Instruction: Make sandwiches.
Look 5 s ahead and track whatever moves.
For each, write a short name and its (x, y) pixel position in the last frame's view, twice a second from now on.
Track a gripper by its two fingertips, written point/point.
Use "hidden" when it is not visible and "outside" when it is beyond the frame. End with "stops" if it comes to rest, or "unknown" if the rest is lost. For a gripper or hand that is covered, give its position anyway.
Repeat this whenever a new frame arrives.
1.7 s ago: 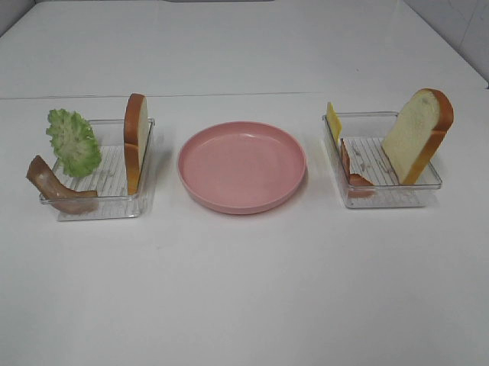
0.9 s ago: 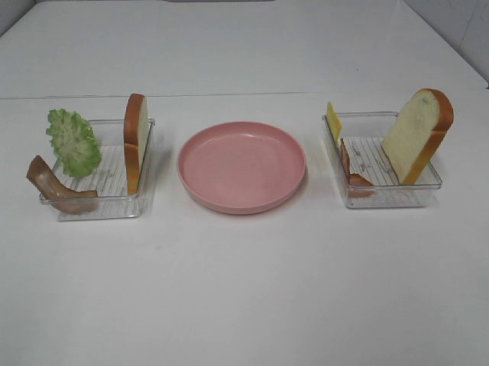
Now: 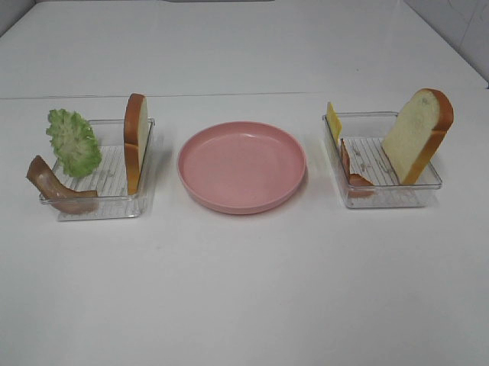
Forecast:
white bread slice: (136, 143) (136, 143) (136, 143) (136, 143) (136, 143) (136, 143) (138, 128) (141, 100) (144, 72) (200, 85) (244, 122)
left gripper: outside outside outside outside (69, 87)/(123, 84) (95, 117)/(148, 115) (105, 110)/(148, 108) (117, 80)/(145, 75) (130, 49)/(141, 42) (179, 63)/(186, 54) (217, 107)/(225, 97)

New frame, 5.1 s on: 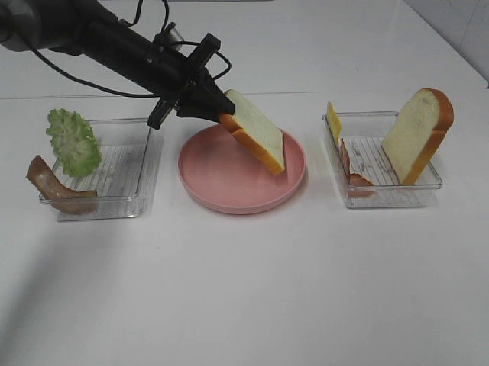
white bread slice: (254, 132) (249, 140) (243, 152) (238, 162) stops
green lettuce leaf: (74, 143) (74, 143) (74, 143) (74, 143) (74, 143) (74, 143) (74, 143) (74, 143) (84, 126) (124, 65) (206, 75)
left gripper: (225, 119)/(234, 109) (218, 129)/(242, 110) (200, 122)/(235, 101) (156, 84)/(197, 73) (78, 33)/(129, 33) (35, 83)/(88, 80) (6, 123)/(56, 120) (30, 131)/(56, 128) (61, 121)/(67, 118) (108, 62)/(114, 57) (196, 71)/(201, 64)

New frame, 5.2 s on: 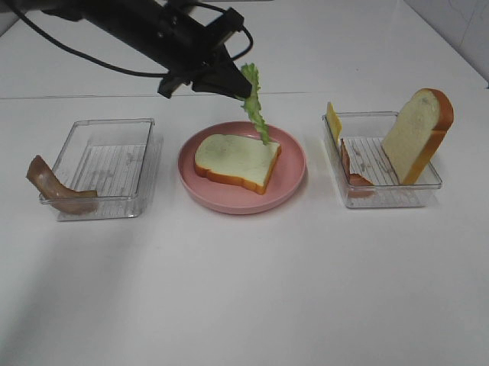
green lettuce leaf: (254, 103) (256, 144) (244, 151) (236, 155) stops
left gripper: (246, 98)/(251, 91) (245, 136)/(250, 129) (209, 126)/(239, 121) (156, 96)/(207, 91) (63, 33)/(119, 29) (3, 36)/(39, 36) (0, 110)/(15, 106) (0, 165)/(40, 161) (8, 185)/(57, 183) (21, 186)/(55, 182) (34, 180)/(53, 177)

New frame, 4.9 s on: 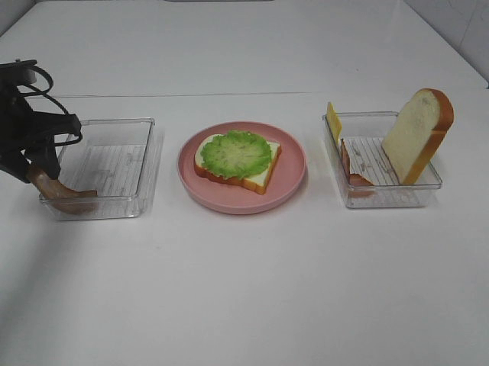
brown bacon strip: (59, 190) (67, 176) (83, 130) (151, 68) (245, 81) (266, 119) (243, 130) (232, 148) stops
left gripper: (28, 182)/(55, 178) (51, 162)/(57, 159) (74, 116)/(80, 111) (143, 59)/(147, 52) (238, 76)/(240, 67) (261, 115)/(263, 108) (226, 122)/(228, 115) (188, 129)/(228, 109) outside outside outside

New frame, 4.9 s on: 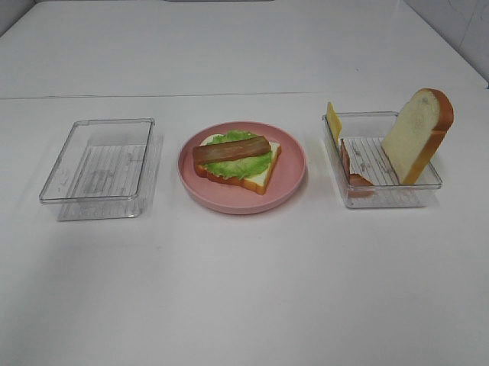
reddish bacon strip: (354, 173) (354, 173) (354, 173) (354, 173) (354, 173) (354, 173) (354, 173) (354, 173) (354, 170) (354, 151) (350, 67)
right gripper: outside outside outside outside outside (406, 108)/(460, 117) (365, 118)/(412, 124) (327, 134)/(363, 136) (339, 156)/(355, 156) (350, 134)/(355, 136) (353, 44)/(358, 48)

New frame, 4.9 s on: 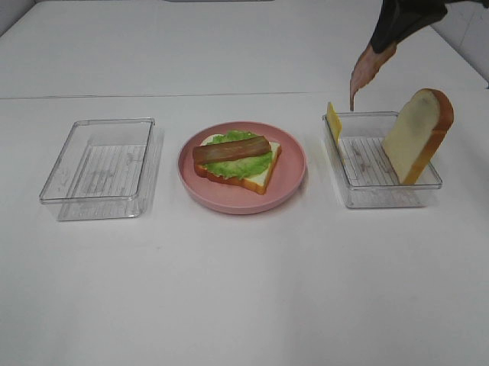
reddish bacon strip: (369, 69) (296, 62) (226, 64) (206, 105) (217, 119) (232, 131) (242, 146) stops
right gripper: (373, 49)/(378, 52) (297, 32)/(301, 37) (226, 28)/(229, 35) (210, 75)/(213, 82) (227, 102)/(231, 107) (237, 115)/(252, 126) (233, 120)/(268, 143) (254, 93)/(297, 110) (309, 76)/(349, 79) (320, 103)/(355, 108) (318, 116)/(351, 119)

